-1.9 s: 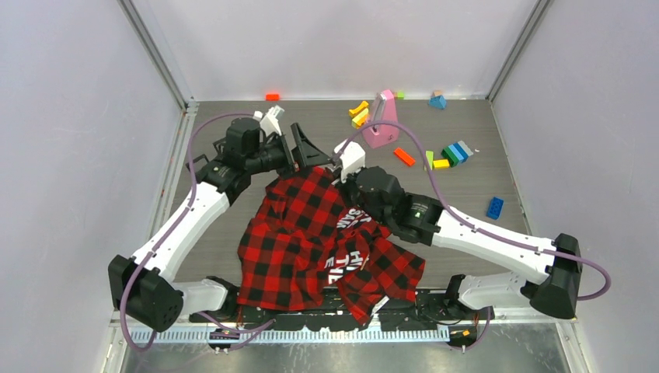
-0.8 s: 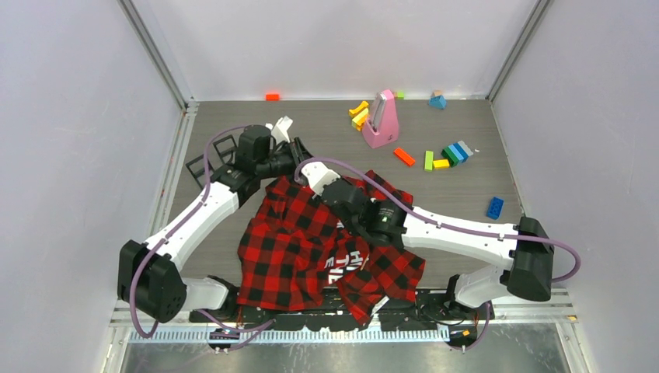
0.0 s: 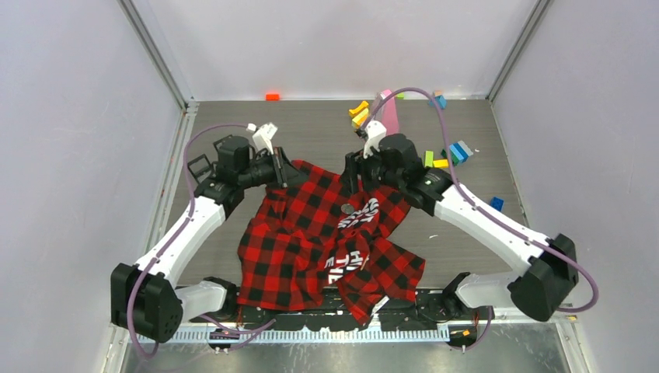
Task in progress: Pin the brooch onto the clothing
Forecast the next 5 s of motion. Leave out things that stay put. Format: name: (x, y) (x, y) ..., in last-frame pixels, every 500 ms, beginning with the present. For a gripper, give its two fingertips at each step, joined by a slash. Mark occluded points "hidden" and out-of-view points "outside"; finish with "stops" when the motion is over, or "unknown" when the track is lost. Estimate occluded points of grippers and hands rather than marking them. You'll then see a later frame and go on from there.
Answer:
round silver brooch with white back: (347, 208) (349, 209) (350, 209) (350, 209) (350, 209) hidden hidden (341, 186) (332, 202) (329, 213) (329, 210)
robot's left gripper: (307, 177)/(309, 177) (326, 214)/(332, 216) (335, 221)/(344, 224) (329, 220)/(339, 220) (320, 225)/(330, 225) (319, 225)/(329, 225) (315, 218)/(325, 219) (312, 189)/(330, 194) (319, 200)/(327, 210) (323, 211)/(326, 215) (326, 212)/(326, 212)
robot's right gripper: (340, 180)/(357, 172) (369, 234)/(377, 233) (383, 238)/(397, 238) (361, 202)/(378, 201) (341, 207)/(355, 203) (347, 208)/(354, 205) (355, 195)/(356, 195) (350, 176)/(351, 176) (332, 196)/(333, 196) (328, 208)/(328, 208) (325, 205)/(329, 204)

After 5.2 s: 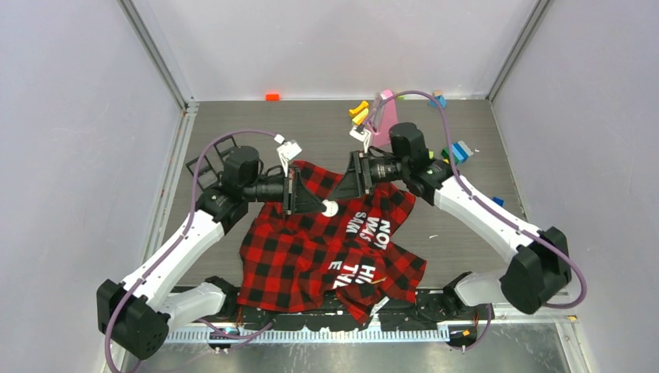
red and black plaid shirt: (326, 241) (326, 241) (326, 241) (326, 241) (326, 241) (326, 241) (326, 241) (328, 234) (331, 215) stops
round silver brooch with white back: (329, 208) (330, 187) (329, 182) (326, 184) (327, 187) (327, 193) (322, 196) (317, 191) (313, 193) (324, 197) (349, 205)
round gold brooch: (378, 280) (378, 280) (378, 280) (378, 280) (378, 280) (378, 280) (378, 279) (381, 257) (386, 207) stops
robot's left gripper: (325, 206)/(326, 206) (327, 181)/(327, 181) (326, 181)/(326, 182) (324, 186)/(325, 186) (325, 187)/(326, 187) (324, 193)/(325, 194) (319, 192)/(320, 193) (315, 191)/(316, 192) (310, 193)/(311, 193) (321, 197)/(321, 198) (346, 208)/(346, 209)
robot's right gripper: (329, 197)/(333, 195) (332, 185)/(336, 184) (331, 183)/(332, 183) (327, 188)/(328, 188) (328, 190)/(333, 190) (356, 189)/(370, 190) (378, 227)/(392, 230) (368, 200)/(368, 200) (341, 155)/(352, 156) (371, 172)/(388, 175) (387, 207)/(398, 212)

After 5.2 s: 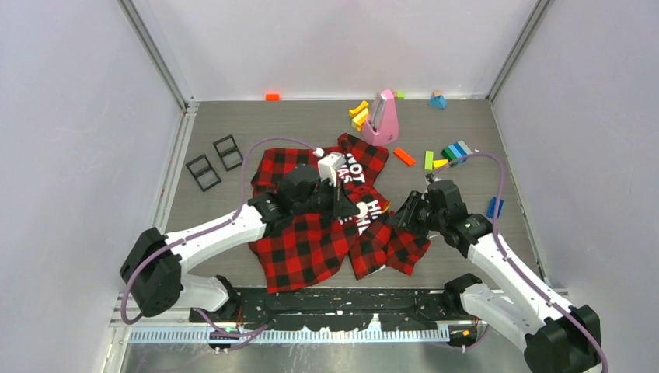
round silver brooch with white back: (360, 209) (373, 211) (375, 216) (378, 220) (380, 222) (379, 224) (374, 222) (371, 221) (363, 217) (360, 215) (366, 214)
round gold brooch: (386, 206) (385, 207) hidden hidden hidden hidden (382, 228) hidden (386, 224) stops
robot's left gripper: (358, 209)/(359, 210) (370, 213)/(371, 213) (374, 219)/(375, 219) (376, 221)/(377, 221) (378, 222)/(379, 223) (381, 227)/(382, 227) (368, 224)/(369, 224) (370, 222)/(371, 222) (361, 214)/(362, 214) stops
robot's right gripper: (388, 222)/(395, 225) (384, 224)/(384, 224) (388, 223)/(388, 223) (387, 226)/(387, 226) (385, 229)/(385, 229) (379, 238)/(379, 239) (383, 219)/(396, 222) (388, 225)/(401, 230) (383, 208)/(397, 213) (382, 212)/(386, 214) (381, 206)/(381, 206)

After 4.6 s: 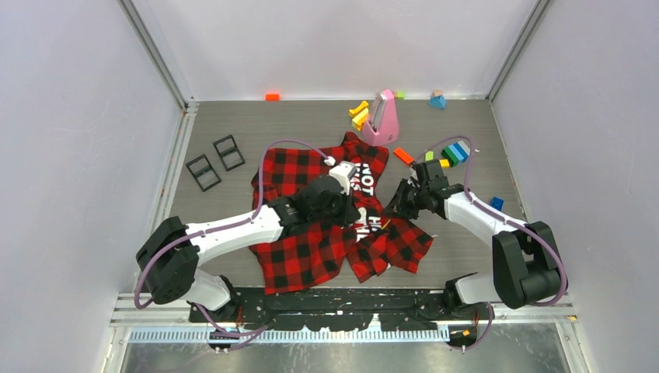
round silver brooch with white back: (360, 215) (369, 213) (372, 212) (369, 208) (370, 207) (372, 209) stops
robot's left gripper: (358, 214)/(359, 214) (366, 211)/(366, 212) (367, 212)/(368, 212) (366, 208)/(367, 208) (368, 207)/(368, 208) (369, 209)/(370, 210) (372, 210)/(373, 211) (375, 213)/(376, 213) (370, 208)/(371, 208) stops

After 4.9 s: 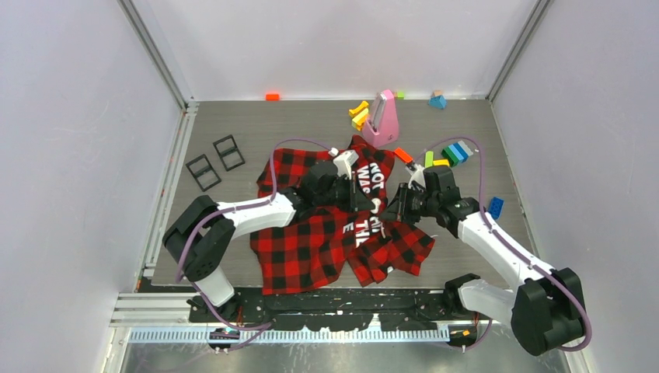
round silver brooch with white back: (375, 205) (375, 207) (368, 201) (360, 203) (356, 206) (355, 204) (354, 204) (354, 202) (355, 200) (355, 200) (366, 203)
round gold brooch: (383, 229) (380, 231) (379, 230) (373, 235) (365, 240) (361, 240) (359, 239) (358, 237) (359, 234) (361, 233) (375, 232)
robot's left gripper: (374, 206)/(374, 206) (374, 208)/(374, 208) (369, 200)/(370, 201) (356, 204)/(356, 204) (354, 207)/(354, 208) (352, 204)/(352, 205) (352, 206)/(352, 206) (352, 205)/(352, 205) (353, 203)/(353, 204) (353, 203)/(353, 204) (349, 209)/(352, 212)
robot's right gripper: (380, 217)/(381, 217) (377, 220)/(377, 220) (373, 215)/(381, 215) (370, 212)/(375, 207) (359, 216)/(363, 212) (356, 211)/(357, 210) (353, 211)/(354, 211) (353, 209)/(354, 209) (355, 205)/(356, 206) (357, 203)/(358, 205) (362, 200)/(365, 204)

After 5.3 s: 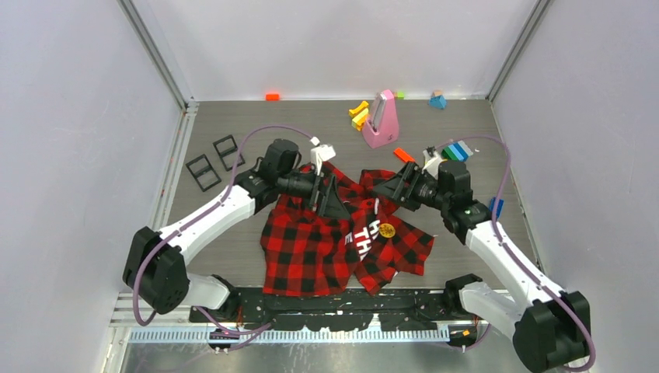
red and black plaid shirt: (338, 230) (338, 230) (338, 230) (338, 230) (347, 211) (350, 147) (374, 95) (385, 141) (376, 154) (384, 181) (384, 181)
round silver brooch with white back: (377, 206) (377, 206) (377, 206) (379, 207) (402, 223) (401, 169) hidden (425, 222) (415, 169) (408, 178) (408, 178)
round gold brooch: (386, 231) (386, 231) (386, 231) (387, 231) (395, 241) (395, 181) (405, 156) (420, 232) (418, 198) (411, 198) (411, 198)
robot's left gripper: (338, 206)/(350, 214) (303, 172)/(327, 169) (299, 154)/(324, 154) (304, 160)/(325, 162) (312, 162)/(313, 162) (259, 79)/(260, 79) (205, 48)/(206, 48) (166, 41)/(167, 41) (269, 60)/(277, 60) (272, 106)/(296, 105) (273, 184)/(296, 177)
robot's right gripper: (375, 188)/(386, 195) (399, 184)/(417, 195) (392, 190)/(409, 201) (393, 187)/(404, 195) (406, 174)/(407, 174) (459, 87)/(460, 87) (537, 35)/(537, 35) (588, 35)/(588, 35) (469, 46)/(478, 50) (448, 96)/(469, 112) (446, 167)/(467, 186)

